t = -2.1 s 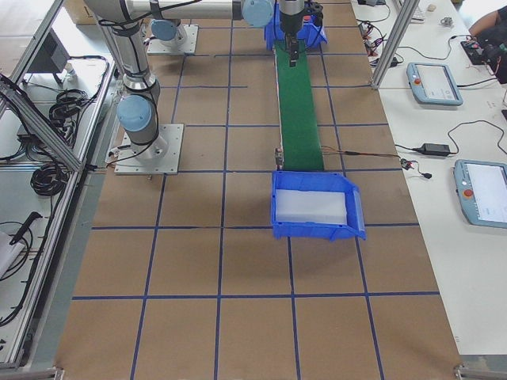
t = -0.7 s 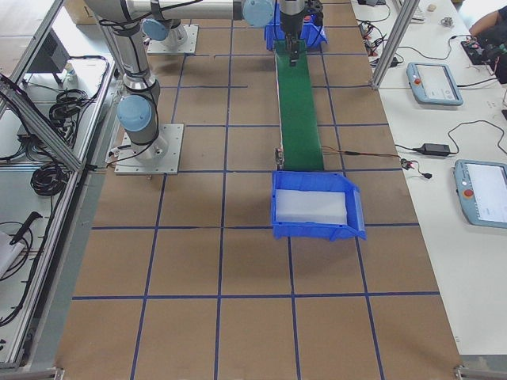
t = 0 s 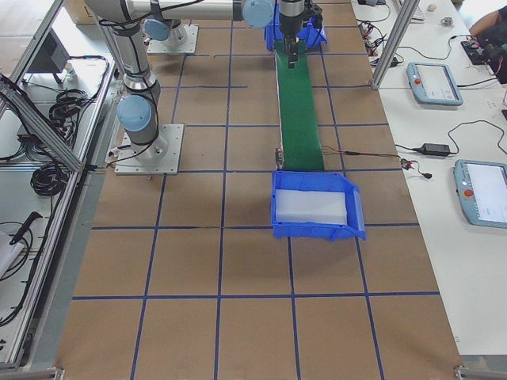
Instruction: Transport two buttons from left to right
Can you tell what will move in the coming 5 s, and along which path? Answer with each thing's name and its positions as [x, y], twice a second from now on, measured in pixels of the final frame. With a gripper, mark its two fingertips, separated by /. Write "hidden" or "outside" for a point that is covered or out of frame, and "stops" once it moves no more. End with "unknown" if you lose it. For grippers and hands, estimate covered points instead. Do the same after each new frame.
red push button: hidden hidden hidden hidden hidden hidden [303, 8] [299, 19] [294, 30] [294, 38] [294, 43]
right gripper: [290, 62]/[291, 68] [290, 62]/[291, 68] [290, 62]/[291, 68] [289, 63]/[293, 69] [287, 66]/[300, 77] [285, 78]/[305, 91] [283, 108]/[308, 117] [285, 121]/[311, 127] [288, 134]/[314, 135] [292, 136]/[318, 137] [295, 136]/[321, 135]
left gripper: outside outside outside outside outside outside [303, 6]/[303, 10] [299, 17]/[299, 21] [295, 28]/[295, 32] [294, 36]/[294, 40] [294, 38]/[294, 43]

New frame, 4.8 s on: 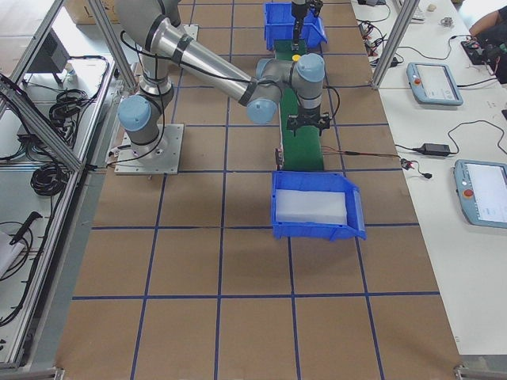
red push button: [295, 43] [294, 44] [293, 45] [293, 47] [293, 48] [293, 50] [293, 52] [293, 54] [294, 56] [294, 58] hidden
left gripper: [295, 40]/[295, 44] [293, 35]/[294, 40] [292, 29]/[293, 36] outside outside outside outside outside outside outside outside

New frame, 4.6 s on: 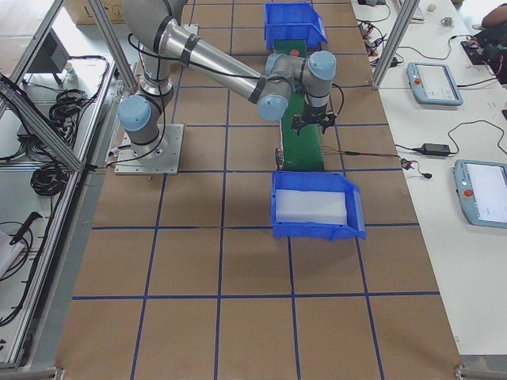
yellow push button: hidden hidden hidden [298, 88] [298, 90] [299, 92] [299, 95] [299, 97] [299, 99] [299, 101] [299, 103]

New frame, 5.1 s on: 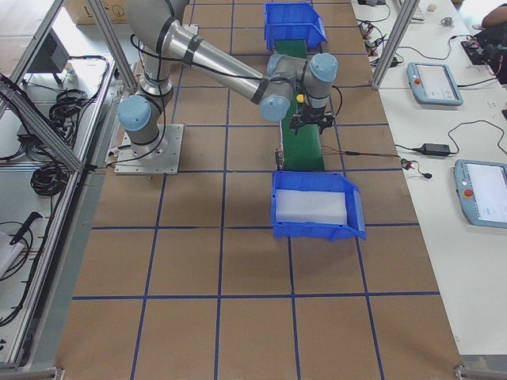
yellow push button: [299, 104] [300, 105] [300, 108] [301, 110] [301, 112] [301, 114] [301, 117] [301, 119] [302, 122] [302, 125] [303, 128]

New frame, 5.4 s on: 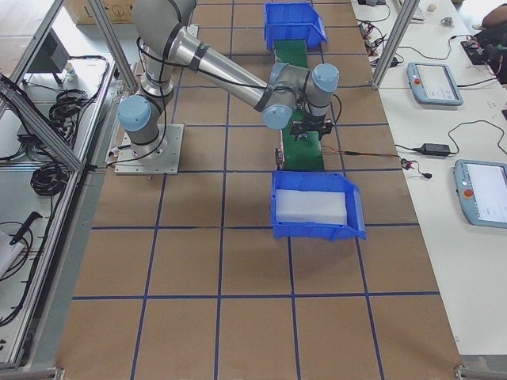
yellow push button: [303, 130] [303, 133] [304, 135] [305, 138] [305, 140] [307, 141] [310, 142] [317, 170] [318, 188] [317, 204] [316, 215]
red push button: [299, 101] [299, 103] [299, 105] [299, 107] [300, 109] [300, 111] [301, 113] hidden hidden hidden hidden
right gripper: [295, 141]/[320, 140] [295, 141]/[320, 140] [295, 141]/[319, 140] [295, 141]/[318, 140] [297, 142]/[317, 142] [300, 143]/[316, 143] [305, 143]/[317, 143] [312, 171]/[324, 171] [310, 187]/[327, 187] [307, 201]/[330, 200] [305, 197]/[334, 196]

